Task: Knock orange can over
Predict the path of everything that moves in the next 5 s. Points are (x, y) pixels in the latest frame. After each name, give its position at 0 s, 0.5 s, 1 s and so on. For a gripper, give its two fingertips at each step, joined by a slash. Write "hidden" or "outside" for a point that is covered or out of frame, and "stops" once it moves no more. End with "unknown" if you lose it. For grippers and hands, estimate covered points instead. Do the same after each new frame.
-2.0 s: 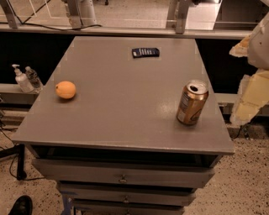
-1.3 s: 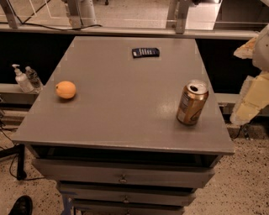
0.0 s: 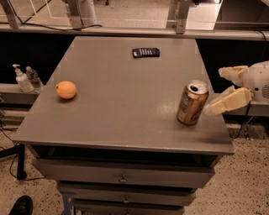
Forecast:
orange soda can: (192, 102) (192, 102) (192, 102) (189, 105) (188, 98) (187, 88) (186, 76) (188, 74) (187, 75) (184, 78) (178, 82)
robot gripper: (220, 72)/(206, 110) (209, 72)/(198, 107) (195, 78)/(187, 110) (188, 88)/(179, 107) (186, 83)/(178, 99) (184, 73)/(177, 89) (183, 62)/(176, 80) (181, 62)/(176, 79) (175, 65)/(174, 83) (169, 70)/(172, 89) (164, 75)/(170, 98)

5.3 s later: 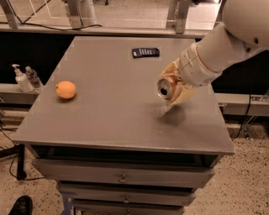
orange soda can: (174, 85) (171, 93) (167, 98) (163, 101) (154, 104) (143, 104) (131, 99) (121, 95) (112, 92) (104, 88) (97, 85)
robot gripper: (160, 79)/(169, 104) (156, 86)/(167, 112) (150, 92)/(165, 117) (144, 96)/(163, 121) (133, 93)/(170, 128) (122, 90)/(178, 134) (117, 99)/(177, 136) (113, 106)/(176, 138) (112, 106)/(175, 137) (112, 105)/(175, 135) (119, 97)/(177, 131)

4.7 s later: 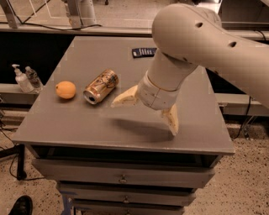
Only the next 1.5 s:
orange soda can: (101, 87) (96, 85) (90, 83) (87, 81)
orange fruit: (66, 90) (63, 89) (60, 88) (58, 87)
robot gripper: (112, 105)/(174, 135) (123, 93)/(179, 129) (134, 80)/(183, 124) (141, 71)/(185, 120)

